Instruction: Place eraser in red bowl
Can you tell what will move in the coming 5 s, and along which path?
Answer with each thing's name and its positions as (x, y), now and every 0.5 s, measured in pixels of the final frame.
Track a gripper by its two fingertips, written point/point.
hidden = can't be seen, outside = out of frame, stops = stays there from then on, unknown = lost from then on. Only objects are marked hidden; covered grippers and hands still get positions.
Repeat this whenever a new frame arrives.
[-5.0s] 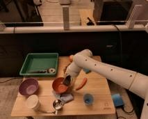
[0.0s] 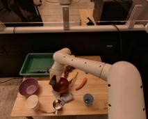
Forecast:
red bowl: (61, 85) (61, 85) (61, 85) (61, 85) (61, 85) (61, 85) (62, 85) (72, 91) (79, 93) (78, 92) (77, 91)
robot's right gripper: (56, 82)/(49, 78) (55, 82)/(48, 78) (54, 81)/(48, 78) (54, 82)/(46, 77) (52, 80)/(47, 77) (49, 79)/(46, 77) (49, 79)/(48, 78) (54, 92)/(53, 91) (62, 94)/(61, 94) (71, 96)/(69, 93) (76, 102)/(72, 89)

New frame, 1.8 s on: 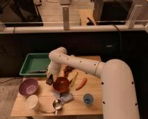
red bowl: (61, 85) (61, 85) (61, 85) (68, 89) (76, 92) (78, 93) (78, 92) stops
robot's right gripper: (53, 81)/(47, 77) (51, 80)/(47, 77) (49, 78)/(46, 77) (52, 86)/(51, 85) (59, 95)/(59, 94) (66, 94)/(65, 93) (74, 100)/(71, 91) (78, 104)/(73, 86) (79, 102)/(77, 84) stops

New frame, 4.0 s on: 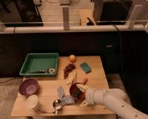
robot's right gripper: (79, 102)/(77, 84) (79, 102)/(77, 84) (79, 102)/(77, 84) (79, 102)/(77, 84) (79, 102)/(77, 84) (77, 101)/(75, 83) (75, 101)/(73, 83) (73, 101)/(71, 83) (70, 101)/(68, 83) (68, 96)/(67, 88) (67, 92)/(67, 90)

